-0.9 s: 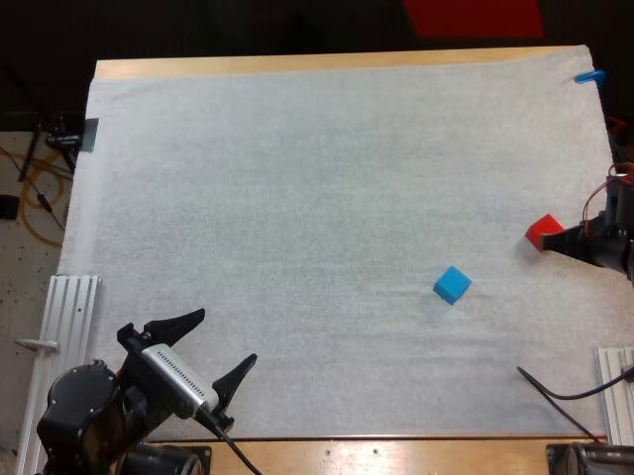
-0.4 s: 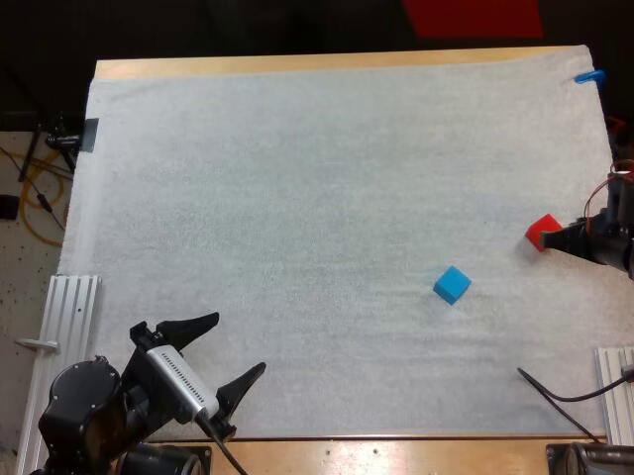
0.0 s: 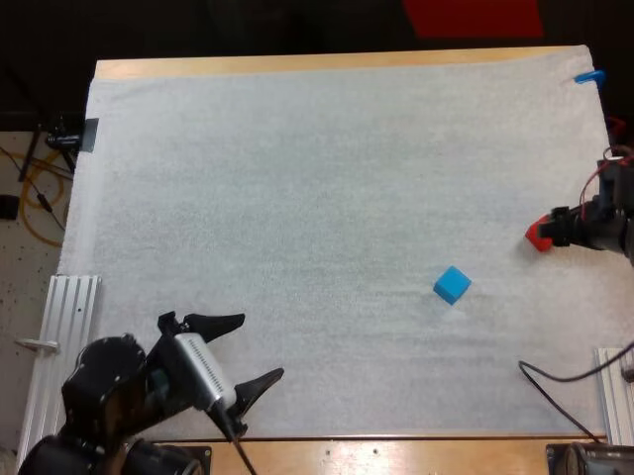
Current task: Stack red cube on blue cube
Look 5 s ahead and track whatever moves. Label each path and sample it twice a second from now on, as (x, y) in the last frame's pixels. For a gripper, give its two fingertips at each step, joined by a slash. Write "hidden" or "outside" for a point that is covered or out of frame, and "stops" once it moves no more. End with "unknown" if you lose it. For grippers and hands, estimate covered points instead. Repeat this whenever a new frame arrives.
red cube: (545, 233) (545, 233) (545, 233) hidden hidden (456, 272) stops
robot's left gripper: (243, 324)/(278, 370) (252, 307)/(287, 349) (254, 305)/(289, 347) (253, 306)/(288, 348) (253, 306)/(288, 348) (254, 306)/(289, 348) (254, 306)/(289, 348) (229, 272)/(272, 302) (161, 224)/(215, 242) (134, 289)/(198, 313) (118, 348)/(185, 363)
robot's right gripper: (553, 221)/(598, 203) (539, 221)/(578, 204) (541, 228)/(564, 218) (497, 220)/(517, 203) (455, 266)/(474, 247) (446, 276)/(464, 257) (441, 281)/(469, 252) (455, 209)/(491, 181) (598, 161)/outside (610, 228)/outside (599, 325)/outside

